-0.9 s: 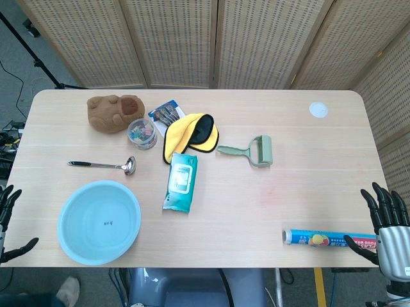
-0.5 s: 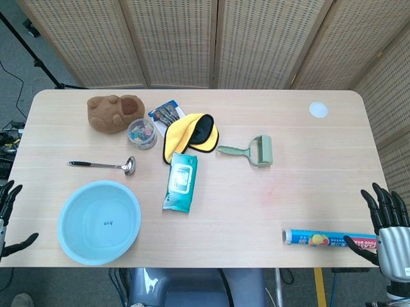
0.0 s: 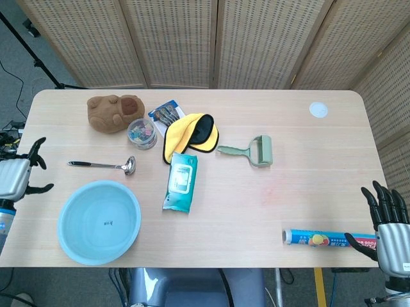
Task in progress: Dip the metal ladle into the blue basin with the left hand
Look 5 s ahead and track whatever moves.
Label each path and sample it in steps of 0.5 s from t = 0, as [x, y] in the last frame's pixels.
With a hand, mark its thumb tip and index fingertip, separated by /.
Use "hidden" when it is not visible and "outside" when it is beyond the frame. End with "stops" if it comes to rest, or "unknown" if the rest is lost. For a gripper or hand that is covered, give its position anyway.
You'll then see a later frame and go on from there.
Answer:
metal ladle with black handle: [104, 166] [104, 166] [104, 166] [104, 166] [104, 166] [106, 163] [108, 152] [90, 155] [79, 182] [93, 189] [106, 201]
left robot hand: [53, 185]/[45, 138] [69, 165]/[67, 134] [79, 165]/[79, 147] [86, 167]/[87, 156] [87, 168]/[88, 160] [87, 163]/[88, 158] [86, 150]/[87, 143] [65, 148]/[66, 141] [55, 174]/[56, 167] [69, 177]/[71, 170] [86, 186]/[89, 180]
right robot hand: [345, 233]/[362, 188] [348, 230]/[365, 185] [350, 228]/[366, 183] [351, 227]/[367, 182] [350, 227]/[366, 183] [350, 228]/[365, 183] [348, 229]/[364, 184] [347, 231]/[363, 185] [347, 232]/[365, 186] [349, 231]/[369, 185] [350, 231]/[370, 185]

